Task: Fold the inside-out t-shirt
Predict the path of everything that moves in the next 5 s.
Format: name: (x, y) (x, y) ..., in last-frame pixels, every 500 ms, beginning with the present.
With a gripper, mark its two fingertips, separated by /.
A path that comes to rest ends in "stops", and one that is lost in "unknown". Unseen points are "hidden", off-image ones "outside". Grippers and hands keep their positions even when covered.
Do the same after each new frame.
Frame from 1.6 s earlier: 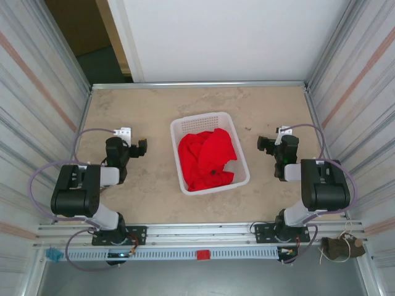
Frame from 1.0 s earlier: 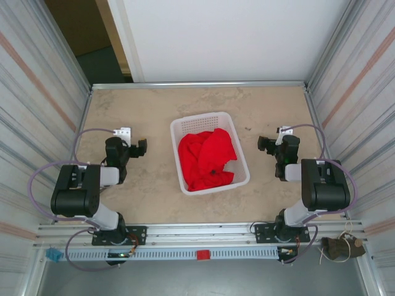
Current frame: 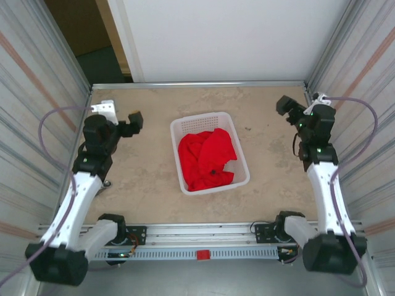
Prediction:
white plastic basket: (209, 153) (225, 145) (241, 137) (256, 130) (270, 124) (284, 118) (287, 113) (287, 108) (288, 105) stops
red t-shirt: (206, 159) (222, 150) (238, 142) (253, 134) (267, 128) (281, 123) (283, 118) (283, 113) stops
robot's left gripper: (114, 114)/(137, 113) (108, 132)/(131, 126) (103, 128)/(126, 120) (112, 136)/(133, 128) (120, 143)/(139, 135) (127, 145)/(146, 137) (128, 146)/(147, 138) (129, 148)/(149, 139) (134, 148)/(154, 139) (133, 148)/(153, 140) (150, 147)/(170, 143)
robot's right gripper: (283, 99)/(303, 110) (153, 197)/(173, 187) (160, 170)/(182, 166) (213, 124)/(233, 128) (215, 130)/(237, 134) (269, 153)/(287, 168) (260, 133)/(277, 147) (238, 121)/(256, 130) (236, 94)/(253, 102) (243, 87)/(261, 94) (307, 92)/(319, 107)

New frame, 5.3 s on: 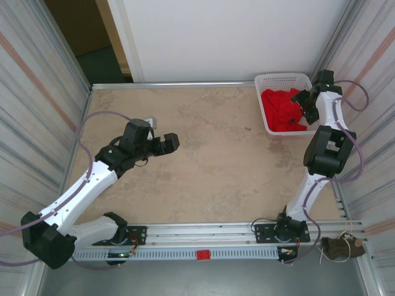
white plastic basket: (289, 105) (289, 105) (289, 105) (289, 105) (290, 105) (291, 105) (297, 104) (301, 103) stops
red t-shirt: (284, 110) (284, 110) (284, 110) (275, 85) (231, 87) (196, 134) (199, 142) (202, 142) (202, 143) (201, 140) (197, 132)
robot's left gripper: (156, 145)/(176, 141) (157, 145)/(177, 141) (158, 147)/(178, 143) (159, 149)/(179, 144) (149, 146)/(170, 142) (137, 153)/(159, 147) (148, 159)/(169, 155) (155, 164)/(173, 162) (166, 168)/(166, 168) (146, 171)/(162, 167) (135, 163)/(150, 157)
robot's right gripper: (295, 104)/(306, 118) (298, 95)/(298, 95) (291, 105)/(301, 118) (299, 61)/(299, 61) (243, 11)/(243, 11) (220, 110)/(220, 110) (254, 109)/(256, 111) (244, 101)/(254, 107) (196, 131)/(212, 133) (177, 140)/(186, 139) (180, 106)/(180, 106)

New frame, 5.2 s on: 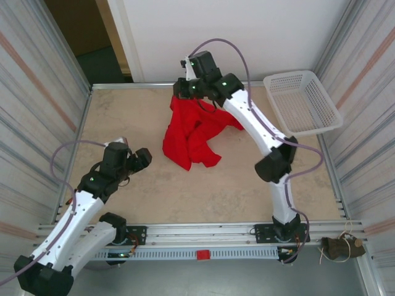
red t-shirt: (196, 129) (186, 147) (186, 148) (186, 148) (194, 148) (204, 148) (210, 147) (210, 147) (208, 141) (194, 133) (189, 131)
robot's left gripper: (132, 161)/(148, 154) (135, 159)/(151, 152) (137, 152)/(153, 145) (144, 151)/(157, 142) (149, 107)/(150, 107) (144, 158)/(157, 152) (140, 146)/(156, 140) (146, 170)/(161, 163) (154, 139)/(155, 139) (142, 93)/(142, 93) (162, 100)/(162, 100)
robot's right gripper: (174, 91)/(174, 91) (227, 162)/(239, 164) (203, 138)/(219, 139) (185, 133)/(200, 133) (210, 101)/(210, 101) (229, 156)/(238, 160) (206, 127)/(220, 128) (205, 152)/(222, 151) (223, 148)/(223, 148) (252, 103)/(254, 103) (198, 140)/(213, 140)

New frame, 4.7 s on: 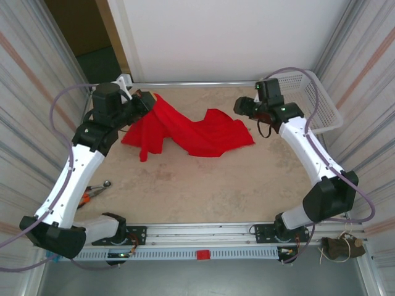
red t-shirt: (186, 130) (190, 131) (194, 132) (197, 134) (199, 137) (202, 140) (202, 139) (200, 135) (198, 139) (200, 132) (201, 128)
robot's left gripper: (154, 97)/(154, 97) (165, 101)/(165, 101) (168, 102)/(168, 102) (163, 105)/(173, 96) (161, 164)/(177, 164) (160, 162)/(173, 162) (148, 86)/(149, 86) (115, 64)/(116, 64) (142, 81)/(142, 81) (143, 86)/(162, 81) (144, 152)/(163, 144)
robot's right gripper: (238, 107)/(253, 111) (178, 161)/(195, 154) (159, 140)/(170, 137) (208, 132)/(208, 132) (242, 147)/(242, 147) (245, 142)/(245, 142) (269, 79)/(269, 79) (305, 71)/(305, 71) (262, 78)/(262, 78) (243, 81)/(257, 88) (245, 149)/(258, 154)

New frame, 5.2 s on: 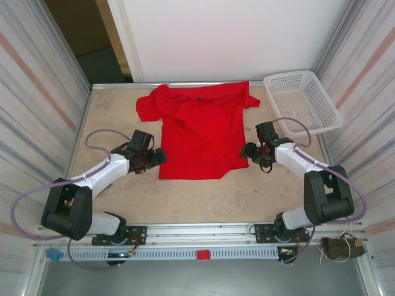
red t-shirt: (201, 128) (201, 128) (201, 128) (203, 125) (206, 130) (205, 144) (203, 137) (201, 131) (200, 128) (203, 130) (206, 132)
robot's left gripper: (146, 165)/(163, 158) (154, 170)/(167, 166) (158, 170)/(169, 166) (166, 170)/(166, 170) (142, 100)/(142, 100) (153, 87)/(153, 87) (139, 23)/(139, 23) (151, 142)/(152, 142) (147, 174)/(147, 174) (133, 182)/(147, 173) (180, 162)/(197, 165)
robot's right gripper: (243, 155)/(256, 160) (242, 160)/(249, 163) (246, 158)/(246, 158) (246, 157)/(246, 157) (277, 96)/(277, 96) (254, 88)/(254, 88) (274, 22)/(274, 22) (250, 147)/(250, 147) (254, 172)/(254, 172) (258, 178)/(268, 186) (250, 161)/(259, 169)

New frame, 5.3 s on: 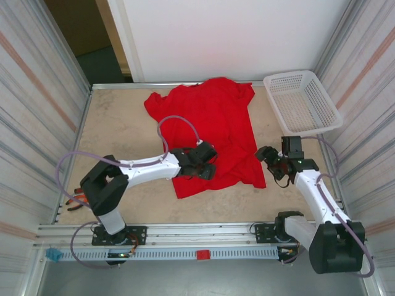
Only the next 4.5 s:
robot's left gripper: (198, 167)/(210, 171) (200, 169)/(205, 171) (202, 171)/(202, 171) (204, 160)/(204, 160) (202, 160)/(203, 160) (199, 161)/(200, 162) (193, 163)/(208, 174) (202, 162)/(215, 171) (211, 142)/(211, 142) (212, 148)/(212, 148)
robot's right gripper: (257, 156)/(269, 168) (256, 159)/(267, 171) (241, 159)/(251, 170) (222, 158)/(234, 172) (215, 151)/(224, 168) (215, 157)/(215, 157) (213, 149)/(213, 149) (215, 149)/(215, 149) (222, 145)/(226, 152) (223, 167)/(223, 167)

